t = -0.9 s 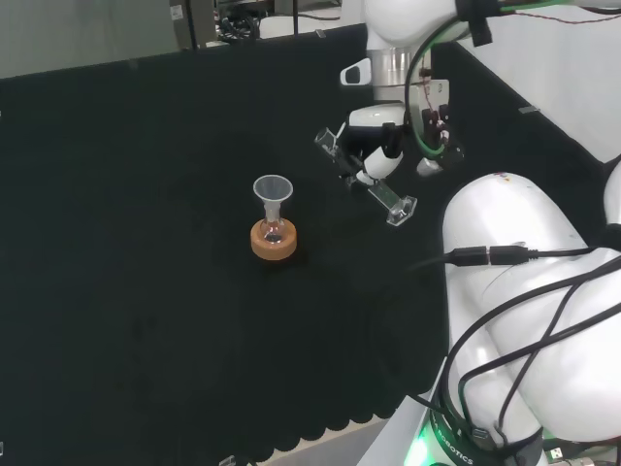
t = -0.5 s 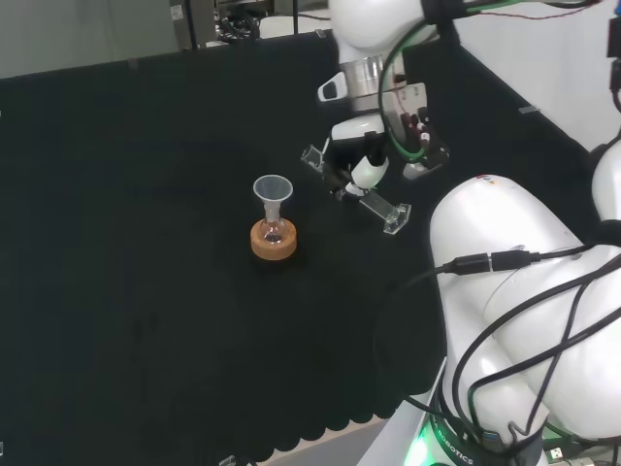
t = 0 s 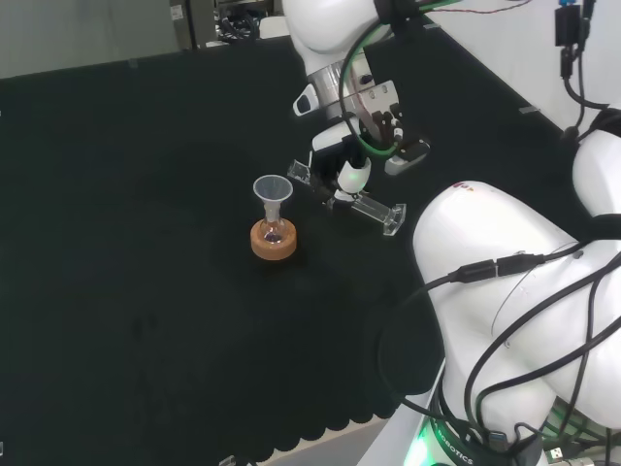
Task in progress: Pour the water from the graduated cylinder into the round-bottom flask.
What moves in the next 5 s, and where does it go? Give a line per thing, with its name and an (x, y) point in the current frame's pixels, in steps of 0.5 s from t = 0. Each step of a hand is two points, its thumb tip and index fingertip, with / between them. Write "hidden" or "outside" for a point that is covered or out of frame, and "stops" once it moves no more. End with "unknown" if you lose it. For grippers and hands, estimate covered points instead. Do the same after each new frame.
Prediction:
clear glass graduated cylinder: (344, 196) (351, 191) (346, 192) (342, 194) (339, 193) (339, 190) (342, 187) (345, 184) (332, 184) (343, 181) (343, 179)
white and black robot hand: (332, 206)/(318, 184) (341, 203)/(324, 182) (335, 203)/(318, 184) (330, 204)/(312, 186) (327, 203)/(309, 186) (329, 202)/(309, 184) (332, 199)/(311, 181) (336, 196)/(314, 177) (322, 197)/(301, 178) (334, 194)/(312, 175) (334, 193)/(312, 174)

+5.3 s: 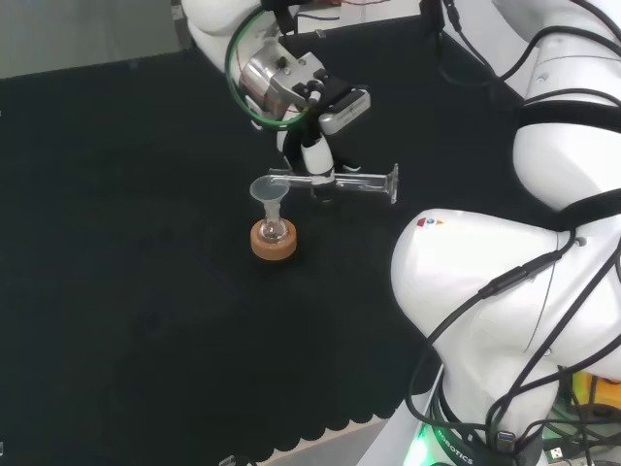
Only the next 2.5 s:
robot's hand: (326, 197) (321, 199) (338, 193) (323, 196) (332, 193) (321, 191)

